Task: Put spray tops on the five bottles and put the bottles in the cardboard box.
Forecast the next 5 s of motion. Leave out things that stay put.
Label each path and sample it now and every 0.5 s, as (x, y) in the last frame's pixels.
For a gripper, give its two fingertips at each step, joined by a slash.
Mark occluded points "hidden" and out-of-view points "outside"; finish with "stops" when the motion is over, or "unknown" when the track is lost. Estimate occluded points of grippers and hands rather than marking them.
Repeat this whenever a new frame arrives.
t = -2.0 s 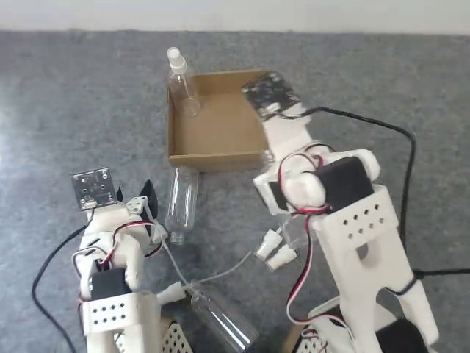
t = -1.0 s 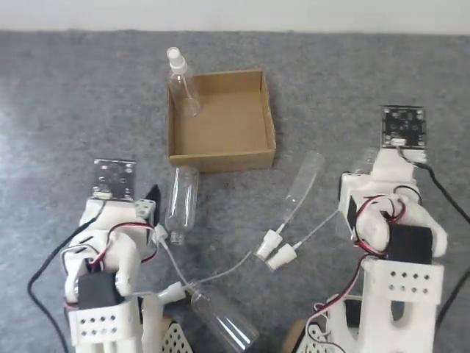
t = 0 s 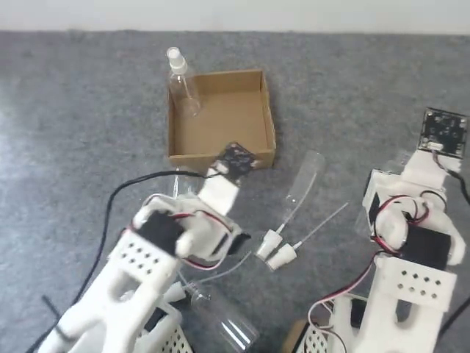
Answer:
white spray top with tube: (283, 224) (283, 224) (283, 224) (263, 227) (243, 230) (222, 231) (191, 222) (160, 214) (156, 230) stops
left gripper: (231, 218)/(250, 237) (253, 232)/(266, 254) (259, 238)/(271, 254) (240, 235)/(249, 252) (221, 233)/(228, 250) (198, 229)/(203, 246) (162, 218)/(166, 236) (126, 207)/(128, 226) (116, 197)/(124, 214) (116, 193)/(134, 207) (112, 204)/(137, 206)

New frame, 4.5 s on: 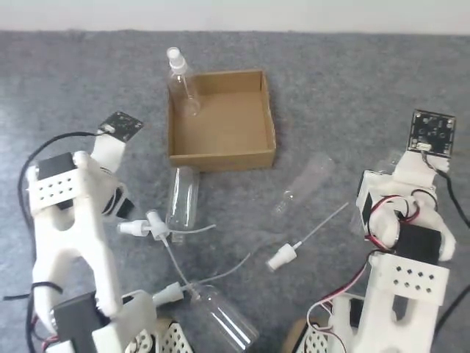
white spray top with tube: (156, 230) (156, 230) (156, 230) (156, 230) (156, 230) (156, 230) (155, 241) (152, 257) (154, 258) (154, 253) (148, 245)
left gripper: (116, 193)/(134, 207) (112, 204)/(137, 206) (111, 216)/(140, 208) (113, 230)/(143, 212) (113, 239)/(147, 211) (116, 242)/(146, 212) (120, 241)/(137, 222) (121, 243)/(131, 231) (124, 243)/(134, 232) (124, 239)/(135, 228) (117, 229)/(128, 219)

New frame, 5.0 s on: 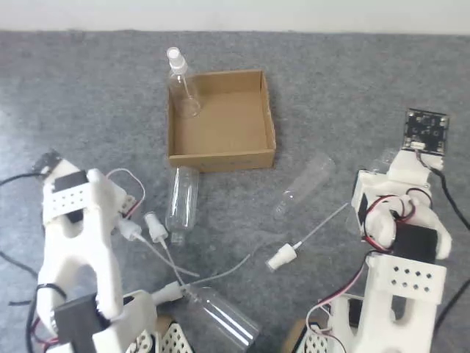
clear plastic bottle: (372, 194) (344, 191) (319, 191) (298, 194) (282, 191) (258, 189) (247, 188) (246, 188) (240, 197) stops
white spray top with tube: (148, 245) (135, 216) (123, 187) (134, 174) (141, 155) (141, 160) (133, 162) (128, 161) (128, 162) (136, 169) (140, 173)
left gripper: (117, 229)/(128, 219) (106, 202)/(116, 191) (92, 167)/(102, 155) (89, 138)/(97, 127) (90, 124)/(96, 114) (86, 134)/(93, 126) (76, 140)/(83, 132) (70, 142)/(77, 134) (70, 143)/(77, 134) (77, 149)/(84, 140) (80, 151)/(87, 142)
right gripper: (361, 178)/(391, 190) (327, 176)/(361, 179) (297, 179)/(333, 173) (273, 185)/(308, 174) (257, 185)/(291, 171) (234, 184)/(265, 163) (224, 186)/(254, 162) (224, 189)/(251, 164) (218, 200)/(241, 171) (217, 203)/(238, 174) (217, 203)/(238, 174)

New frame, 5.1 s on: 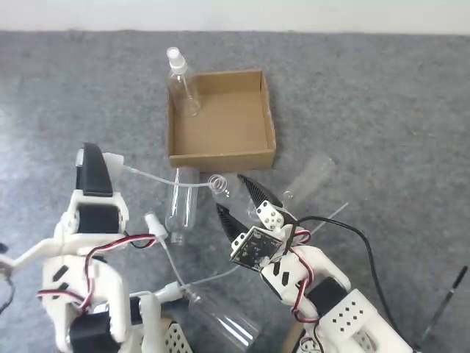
white spray top with tube: (140, 173) (153, 172) (170, 176) (203, 193) (208, 197) (213, 198) (213, 197) (215, 194) (218, 188) (221, 191) (221, 192)
left gripper: (81, 151)/(87, 142) (98, 147)/(106, 138) (120, 146)/(128, 138) (167, 156)/(181, 152) (173, 160)/(190, 153) (176, 159)/(209, 152) (150, 156)/(184, 143) (132, 155)/(163, 136) (138, 154)/(168, 136) (163, 156)/(198, 145) (160, 154)/(196, 144)
right gripper: (217, 203)/(238, 174) (213, 207)/(234, 177) (209, 211)/(229, 181) (209, 213)/(228, 183) (209, 213)/(228, 183) (209, 213)/(228, 183) (209, 213)/(228, 182) (210, 208)/(231, 178) (207, 201)/(231, 171) stops

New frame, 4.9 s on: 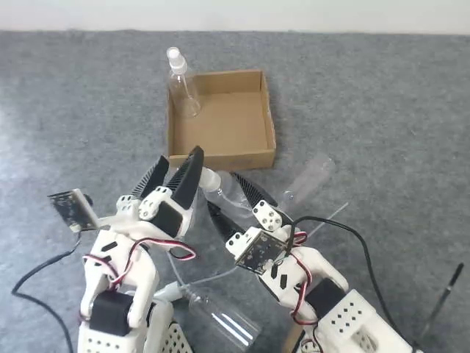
clear plastic bottle: (233, 198) (233, 200) (233, 201) (233, 199) (238, 193) (241, 192) (238, 185) stops
white spray top with tube: (221, 192) (220, 193) (220, 194) (221, 192) (229, 185) (233, 186) (238, 184) stops
left gripper: (162, 155)/(199, 145) (151, 151)/(186, 139) (141, 148)/(173, 133) (139, 155)/(166, 136) (166, 163)/(194, 148) (184, 167)/(218, 158) (192, 168)/(225, 163) (167, 162)/(200, 153) (131, 163)/(164, 149) (106, 174)/(140, 157) (105, 179)/(138, 163)
right gripper: (207, 201)/(231, 172) (208, 204)/(231, 174) (209, 205)/(231, 176) (210, 203)/(234, 174) (215, 194)/(243, 168) (218, 196)/(247, 170) (221, 197)/(248, 170) (220, 196)/(248, 170) stops

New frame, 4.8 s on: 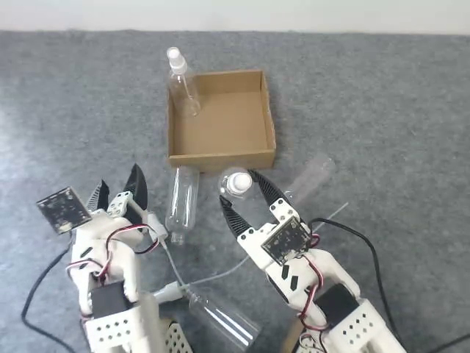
clear plastic bottle: (236, 185) (238, 180) (236, 172) (215, 150) (196, 128) (187, 116) (184, 110) (184, 106) (188, 105) (192, 103) (195, 104)
white spray top with tube: (238, 184) (240, 178) (237, 168) (214, 139) (193, 115) (183, 100) (179, 96) (179, 92) (183, 89) (188, 87) (192, 88)
left gripper: (102, 179)/(136, 163) (109, 179)/(142, 164) (114, 178)/(148, 164) stops
right gripper: (220, 195)/(248, 169) (221, 190)/(251, 163) (218, 181)/(250, 154) (198, 155)/(229, 128) (180, 132)/(210, 106) (172, 118)/(200, 96) (168, 113)/(196, 92) (167, 108)/(197, 89) (170, 105)/(201, 88) (174, 108)/(209, 85) (178, 113)/(216, 87)

